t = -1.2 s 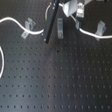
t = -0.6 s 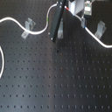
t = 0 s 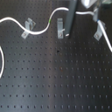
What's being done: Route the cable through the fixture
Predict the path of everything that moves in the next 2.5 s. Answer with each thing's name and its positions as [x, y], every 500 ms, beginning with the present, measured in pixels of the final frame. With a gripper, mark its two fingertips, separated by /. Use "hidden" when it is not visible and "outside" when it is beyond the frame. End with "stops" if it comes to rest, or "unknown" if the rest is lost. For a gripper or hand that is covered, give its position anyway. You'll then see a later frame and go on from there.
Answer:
white cable: [50, 20] [52, 24] [51, 23] [51, 22] [50, 21] [49, 20]
robot gripper: [95, 21]/[97, 20] [106, 16]/[108, 15] [103, 16]/[105, 15] [100, 17]/[102, 16] [95, 18]/[97, 17] [90, 20]/[92, 19]

